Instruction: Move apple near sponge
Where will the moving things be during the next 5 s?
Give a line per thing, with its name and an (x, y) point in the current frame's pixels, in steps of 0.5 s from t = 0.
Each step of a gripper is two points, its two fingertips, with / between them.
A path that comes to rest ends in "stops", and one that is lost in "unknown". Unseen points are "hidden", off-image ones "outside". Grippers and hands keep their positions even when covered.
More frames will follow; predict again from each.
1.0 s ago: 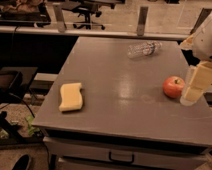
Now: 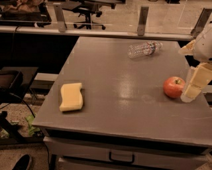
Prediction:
red apple: (174, 87) (174, 87) (174, 87) (174, 87) (173, 86) (168, 84) (159, 79) (141, 78) (125, 80) (114, 83) (105, 84)
white robot gripper with yellow fingers: (185, 100)/(179, 52) (184, 101)/(177, 57) (183, 104)/(176, 63) (182, 105)/(176, 68) (178, 100)/(173, 74) (171, 95)/(168, 76) (161, 90)/(159, 71) (144, 89)/(142, 70) (127, 91)/(125, 71) (116, 94)/(114, 73) (108, 95)/(106, 75)

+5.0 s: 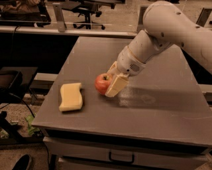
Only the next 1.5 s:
red apple: (105, 84) (99, 87) (96, 89) (95, 90)
white robot gripper with yellow fingers: (108, 95)/(106, 75) (102, 98)/(99, 77) (99, 100)/(96, 78) (99, 102)/(96, 79)

